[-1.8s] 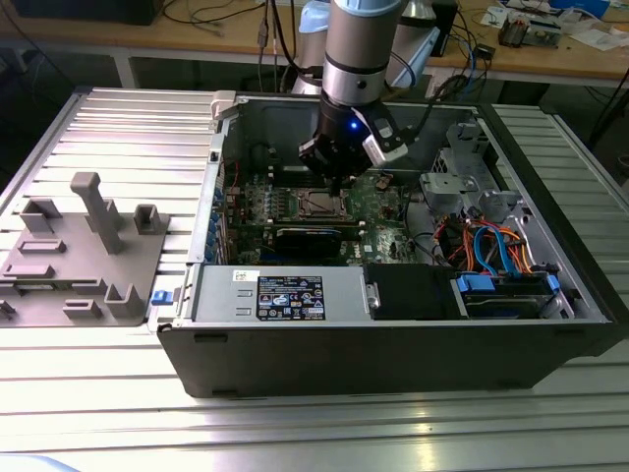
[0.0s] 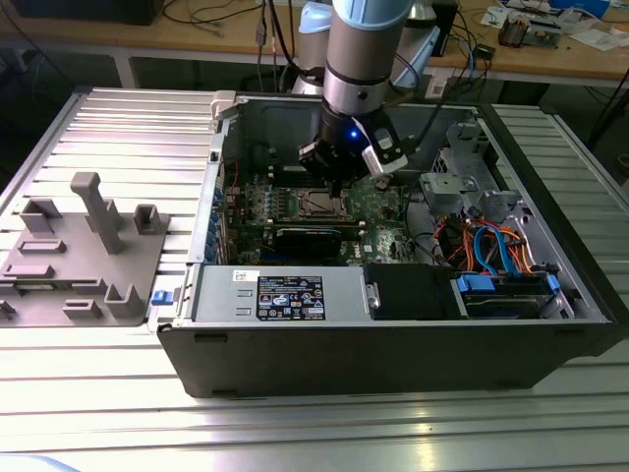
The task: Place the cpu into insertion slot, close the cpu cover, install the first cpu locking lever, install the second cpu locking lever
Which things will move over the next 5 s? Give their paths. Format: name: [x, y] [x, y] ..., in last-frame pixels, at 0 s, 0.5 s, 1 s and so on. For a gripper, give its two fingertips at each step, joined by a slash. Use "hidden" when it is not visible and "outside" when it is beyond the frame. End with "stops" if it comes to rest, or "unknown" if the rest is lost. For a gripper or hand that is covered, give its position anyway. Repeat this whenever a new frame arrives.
gripper: [335, 193]/[334, 193] [335, 195]/[335, 195] [335, 199]/[335, 199] [332, 204]/[332, 204] [325, 206]/[325, 206] [317, 207]/[317, 207] [313, 210]/[313, 210] [309, 213]/[309, 213] [305, 215]/[305, 215] [301, 216]/[300, 216] [299, 215]/[299, 215]

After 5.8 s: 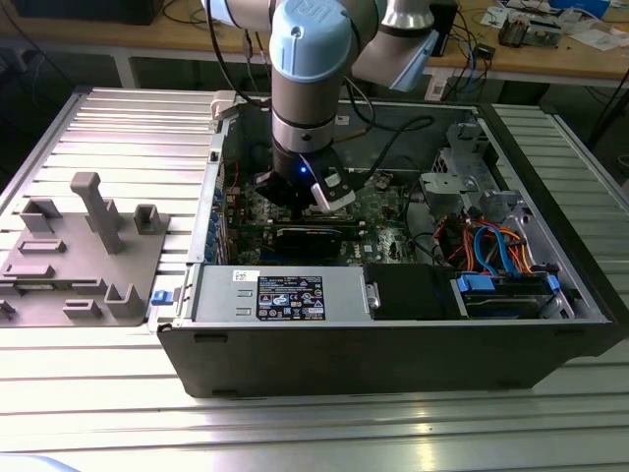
gripper: [297, 216]/[297, 216] [297, 214]/[297, 214] [297, 212]/[297, 212] [299, 210]/[299, 210] [304, 210]/[304, 210] [309, 209]/[309, 209] [313, 207]/[313, 207] [315, 203]/[314, 203] [317, 197]/[317, 197] [324, 198]/[324, 198] [325, 195]/[325, 195]

